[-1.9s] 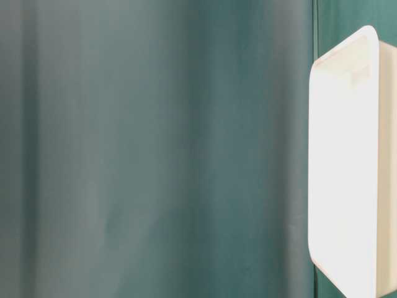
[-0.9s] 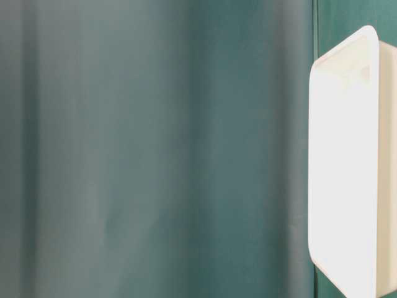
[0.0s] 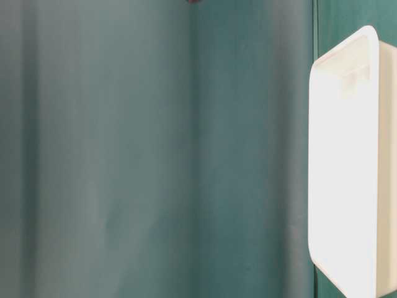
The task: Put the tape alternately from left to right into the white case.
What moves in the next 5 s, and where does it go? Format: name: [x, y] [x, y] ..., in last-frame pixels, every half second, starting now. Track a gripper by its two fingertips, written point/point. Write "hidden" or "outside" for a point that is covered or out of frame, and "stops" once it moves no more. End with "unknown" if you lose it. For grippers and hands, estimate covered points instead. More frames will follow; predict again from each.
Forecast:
left gripper: outside [256, 30]/[272, 2] [296, 50]/[323, 24] [296, 55]/[323, 29] [327, 75]/[365, 41] [370, 91]/[393, 41] [388, 107]/[396, 57] [396, 121]/[396, 74] outside outside outside

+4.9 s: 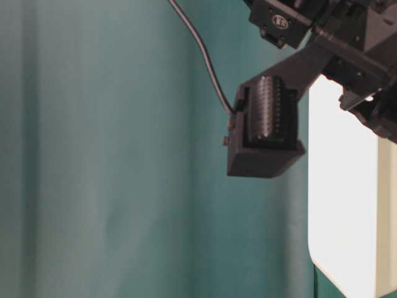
black tape roll: hidden hidden hidden [380, 153] [333, 158] [306, 162] [307, 162] [315, 168] [338, 187] [342, 191] [342, 192]
left gripper: outside outside [396, 152]/[396, 146] [363, 160]/[373, 158] [320, 161]/[328, 161] [297, 161]/[303, 164] [299, 161]/[303, 163] [301, 160]/[305, 162] [310, 159]/[313, 160] [304, 142]/[320, 144] [311, 127]/[340, 125]

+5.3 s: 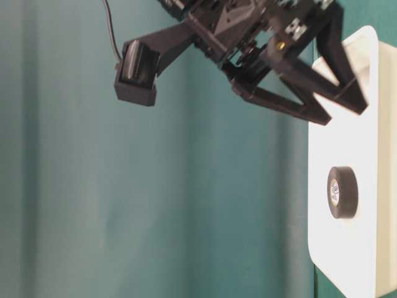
yellow tape roll: hidden hidden hidden hidden hidden hidden hidden hidden [380, 264] [340, 256] [328, 249]
right gripper: outside outside outside outside outside outside outside outside [376, 276]/[390, 287] [336, 258]/[358, 262] [324, 249]/[347, 249]

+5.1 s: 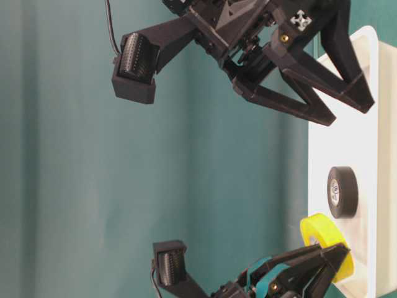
yellow tape roll: [327, 248] [342, 242] [357, 237] [365, 233] stops
left gripper: [332, 122]/[370, 109] [333, 122]/[370, 109] [333, 122]/[371, 109] [334, 122]/[371, 109] [334, 122]/[371, 109] [342, 109]/[381, 92] [353, 69]/[393, 43] outside outside outside outside
right gripper: [323, 247]/[346, 246] [326, 244]/[351, 246] [328, 241]/[356, 246] [330, 245]/[361, 257] [330, 259]/[366, 281] [342, 271]/[383, 293] [350, 277]/[394, 297] [350, 277]/[394, 297] [351, 277]/[395, 297] [353, 278]/[396, 297] [355, 279]/[396, 297]

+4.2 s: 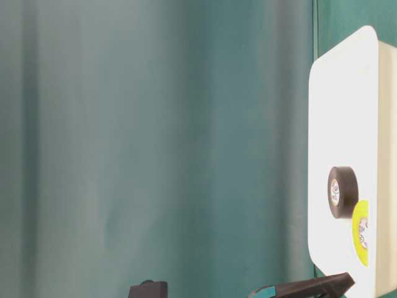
white tape roll: hidden hidden hidden hidden hidden [371, 2] [338, 25] [318, 74] [310, 91] [335, 96] [347, 98]
left gripper: outside outside outside outside outside outside [329, 24]/[359, 11] [314, 73]/[342, 70] [307, 93]/[330, 95] stops
right gripper: [351, 278]/[395, 297] [354, 279]/[396, 297] [356, 280]/[396, 297] [359, 282]/[396, 297] [361, 284]/[396, 297] [361, 284]/[396, 297] [361, 284]/[396, 297] [361, 284]/[396, 297] [361, 284]/[396, 297] [363, 286]/[396, 297] [363, 287]/[396, 297]

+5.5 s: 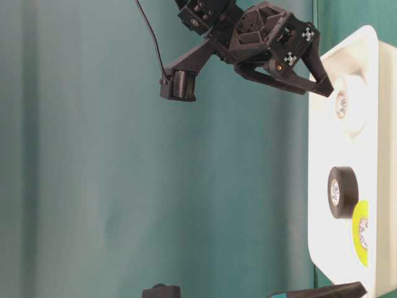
left gripper: [305, 92]/[331, 94] [309, 92]/[340, 84] [331, 88]/[373, 64] [340, 84]/[381, 56] [348, 80]/[389, 48] [356, 76]/[396, 40] [355, 78]/[396, 43] stops

